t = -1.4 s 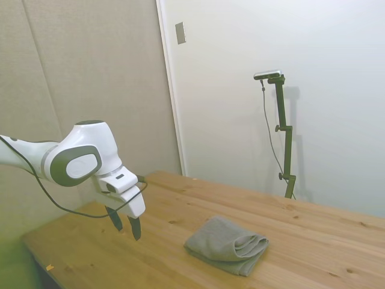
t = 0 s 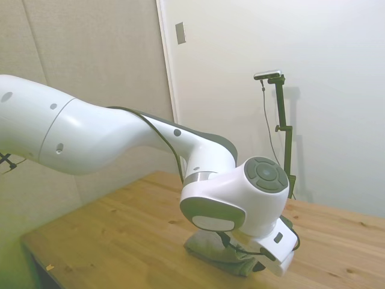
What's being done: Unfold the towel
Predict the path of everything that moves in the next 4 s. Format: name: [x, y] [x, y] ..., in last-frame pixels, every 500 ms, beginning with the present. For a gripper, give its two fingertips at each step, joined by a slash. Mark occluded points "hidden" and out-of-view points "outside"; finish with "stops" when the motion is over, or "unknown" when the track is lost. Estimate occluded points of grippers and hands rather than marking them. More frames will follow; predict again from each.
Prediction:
grey towel: [227, 246] [227, 246] [227, 246] [226, 245] [222, 240] [213, 235] [210, 235] [209, 237] [208, 239]
gripper: [254, 268]/[229, 246] [249, 265]/[225, 244] [244, 262]/[229, 250] [239, 257]/[235, 254] [217, 217]/[217, 217] [182, 189]/[182, 189] [156, 205]/[156, 205] [157, 211]/[153, 210] [167, 211]/[154, 208]

